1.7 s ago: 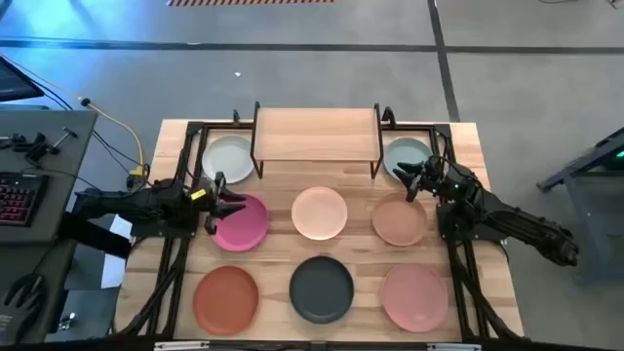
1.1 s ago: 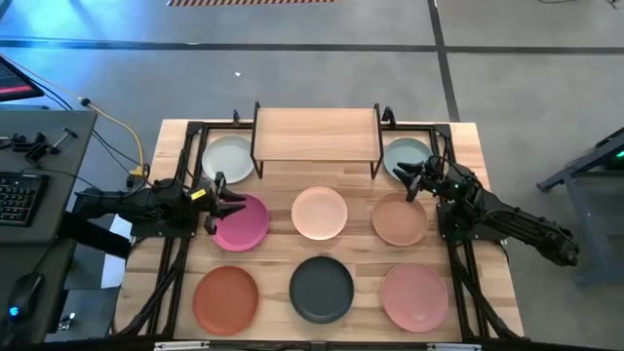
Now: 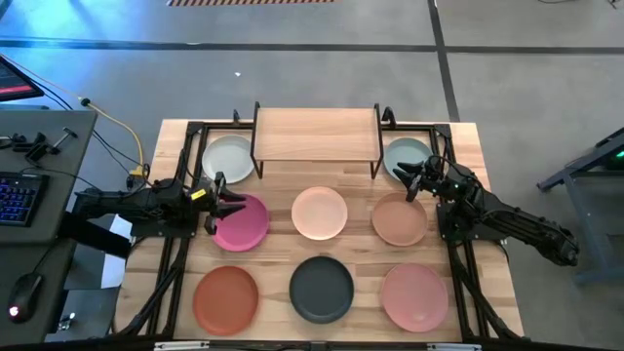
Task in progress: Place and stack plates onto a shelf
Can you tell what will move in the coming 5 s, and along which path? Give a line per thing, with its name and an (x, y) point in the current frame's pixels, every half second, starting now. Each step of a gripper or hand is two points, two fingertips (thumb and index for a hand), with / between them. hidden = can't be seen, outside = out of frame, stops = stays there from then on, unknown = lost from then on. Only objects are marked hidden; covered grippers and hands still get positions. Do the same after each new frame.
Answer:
hand on the left: outside outside outside outside outside outside outside outside (571, 57)/(563, 66) (503, 14)/(495, 23) (453, 5)/(443, 14)
hand on the right: outside outside outside outside outside outside (607, 262)/(598, 266) (583, 181)/(574, 185) (544, 89)/(530, 92) (549, 19)/(537, 27) (491, 36)/(484, 55)
robot's left gripper: (247, 201)/(246, 207) (247, 201)/(246, 206) (246, 190)/(246, 196) (244, 186)/(244, 191) (233, 163)/(233, 167) (215, 148)/(215, 152) (197, 136)/(198, 140) (203, 140)/(206, 146) (210, 146)/(213, 152) stops
robot's right gripper: (393, 169)/(397, 164) (393, 169)/(397, 164) (393, 169)/(397, 164) (393, 169)/(397, 164) (394, 165)/(398, 161) (409, 144)/(414, 137) (404, 141)/(410, 134) (399, 165)/(404, 159) (394, 175)/(398, 169) (393, 177)/(398, 172) (394, 179)/(399, 174)

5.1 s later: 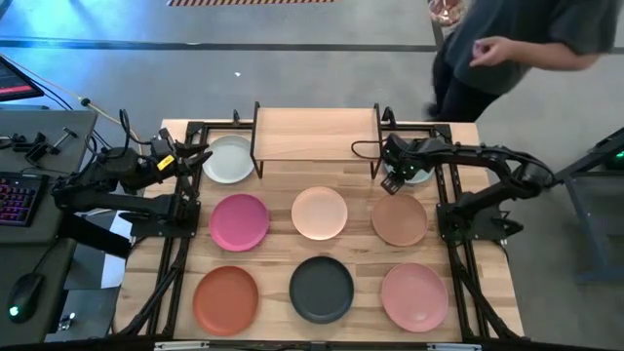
tan plate: (400, 219) (400, 219) (400, 219) (400, 219) (400, 219) (400, 219) (399, 220) (395, 224) (391, 228) (386, 228) (377, 216)
hand on the left: (445, 6)/(435, 15) (418, 3)/(412, 10) (399, 2)/(396, 7) (396, 2)/(395, 8) (403, 3)/(402, 10) outside outside outside outside outside outside
hand on the right: (476, 43)/(470, 64) (465, 21)/(464, 40) (459, 6)/(460, 22) (464, 18)/(465, 31) (477, 83)/(479, 96) (428, 92)/(430, 104) (342, 48)/(347, 59) (330, 47)/(339, 57) (319, 46)/(332, 56) (294, 40)/(307, 52) (256, 41)/(265, 55)
robot's right gripper: (393, 180)/(398, 175) (393, 178)/(398, 173) (401, 180)/(406, 175) (395, 185)/(401, 180) (390, 198)/(393, 191) (379, 207)/(378, 199) (378, 205)/(376, 198) (377, 207)/(376, 200) (377, 204)/(377, 203) (381, 203)/(381, 203) (372, 190)/(372, 190)

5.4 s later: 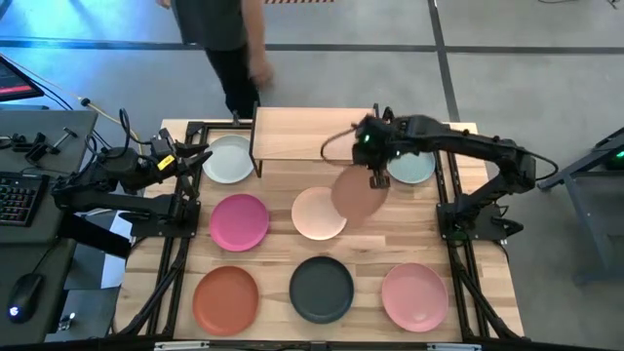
tan plate: (360, 192) (342, 136) (343, 124) stops
hand on the right: (252, 80)/(259, 89) (196, 88)/(205, 98) (175, 79)/(184, 87) (222, 92)/(234, 99) (226, 87)/(235, 96) (227, 64)/(231, 73) (243, 38)/(246, 47) (267, 36)/(275, 45) (276, 27)/(285, 35) (250, 4)/(259, 11) outside
robot's right gripper: (362, 160)/(362, 160) (363, 103)/(363, 103) (366, 111)/(366, 111) stops

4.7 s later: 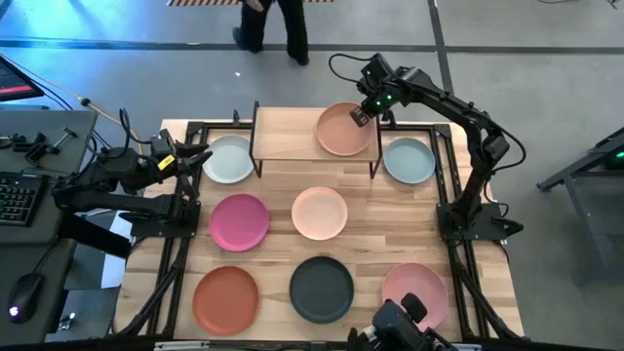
robot's right gripper: (364, 111)/(364, 111) (364, 110)/(364, 110) (363, 110)/(366, 107) (360, 120)/(363, 117) (354, 164)/(358, 161) (347, 184)/(352, 181) (347, 211)/(351, 209) (343, 212)/(347, 211) (342, 214)/(346, 212) (344, 215)/(344, 215) (341, 212)/(341, 212)

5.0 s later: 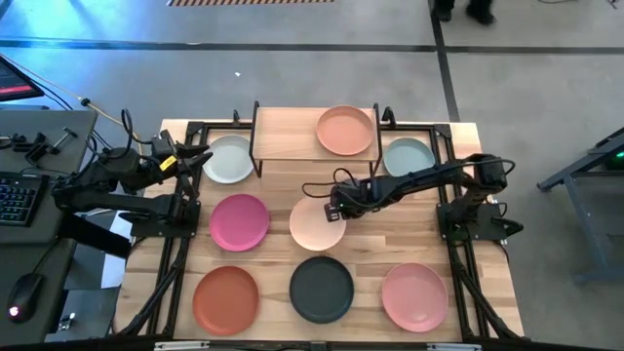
pale peach plate: (318, 222) (316, 213) (318, 192) (330, 154) (335, 134) (341, 113) (343, 112) (344, 116) (345, 120) stops
hand on the left: outside outside outside outside outside outside outside outside (256, 39)/(268, 49) (230, 62)/(241, 72) (218, 41)/(230, 51)
hand on the right: outside outside outside outside outside (476, 12)/(480, 18) (443, 16)/(446, 23) (403, 22)/(403, 30) (371, 26)/(369, 35) outside (294, 29)/(299, 38)
robot's left gripper: (210, 147)/(213, 153) (210, 147)/(213, 153) (210, 147)/(213, 152) (206, 140)/(209, 145) (201, 135)/(206, 139) stops
robot's right gripper: (341, 212)/(341, 212) (341, 205)/(341, 205) (344, 183)/(344, 183) (361, 142)/(361, 142) (379, 111)/(379, 111) (372, 111)/(372, 111) (372, 105)/(372, 105) (374, 110)/(374, 110) (371, 114)/(371, 114) stops

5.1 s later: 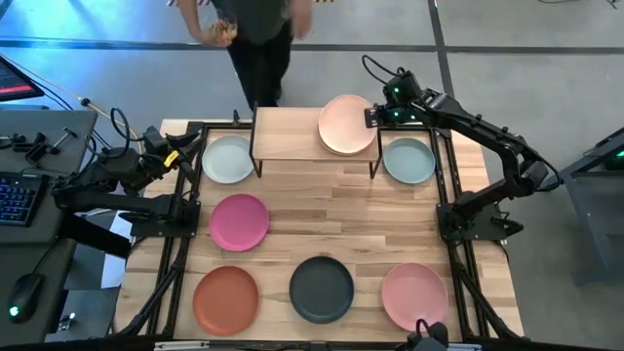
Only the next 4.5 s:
hand on the right: (294, 29)/(299, 38) outside (311, 8)/(321, 17) outside outside outside outside outside outside outside
robot's left gripper: (200, 133)/(204, 138) (199, 132)/(203, 137) (213, 138)/(217, 143) (228, 169)/(231, 174) (223, 188)/(227, 192) (218, 195)/(222, 198) (219, 198)/(223, 201) (220, 200)/(224, 204) (221, 203)/(225, 207) (222, 205)/(223, 206)
robot's right gripper: (373, 115)/(374, 115) (371, 114)/(375, 114) (361, 109)/(366, 107) (359, 128)/(364, 126) (355, 141)/(359, 138) stops

